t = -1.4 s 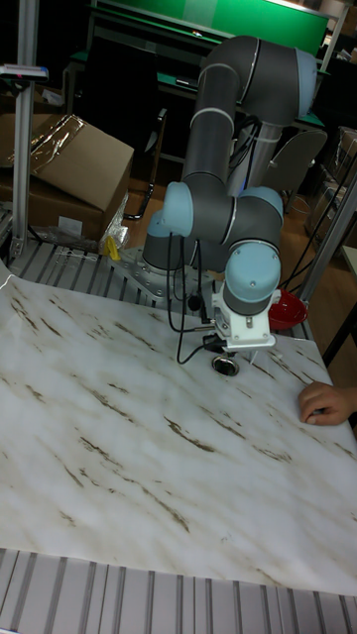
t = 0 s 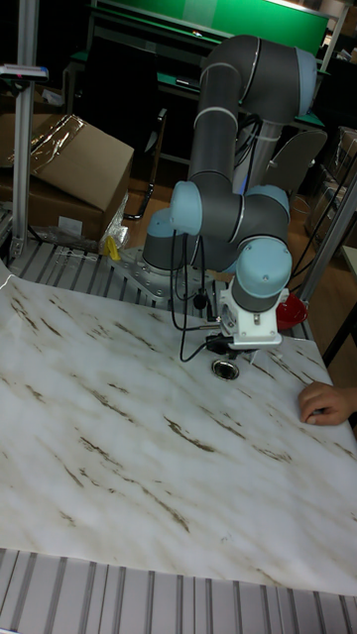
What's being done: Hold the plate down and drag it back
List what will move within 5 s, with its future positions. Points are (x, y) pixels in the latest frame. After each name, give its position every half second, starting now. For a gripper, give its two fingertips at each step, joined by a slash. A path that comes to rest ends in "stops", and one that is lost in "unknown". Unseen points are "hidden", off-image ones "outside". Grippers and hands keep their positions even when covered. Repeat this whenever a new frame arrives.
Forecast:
small round metal plate: (225, 370) (228, 376) (230, 380) (231, 381) (231, 382) (230, 383) (228, 384) (225, 384) stops
black robot gripper: (226, 363)/(230, 364) (226, 368)/(231, 369) (227, 371)/(231, 372) (227, 371)/(232, 372) (228, 372)/(233, 373) (228, 374)/(232, 375) (223, 380)/(228, 382) (219, 387)/(224, 389) (218, 390)/(224, 392) (225, 388)/(230, 390) (231, 386)/(237, 388)

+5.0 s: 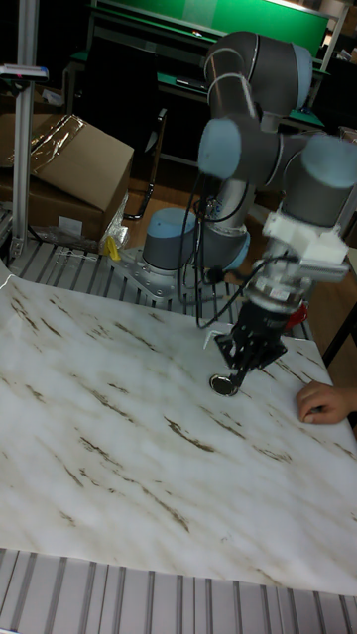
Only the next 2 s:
black robot gripper: (231, 386)/(237, 388) (245, 379)/(251, 382) (259, 373)/(265, 376) (256, 357)/(262, 360) (245, 339)/(251, 342)

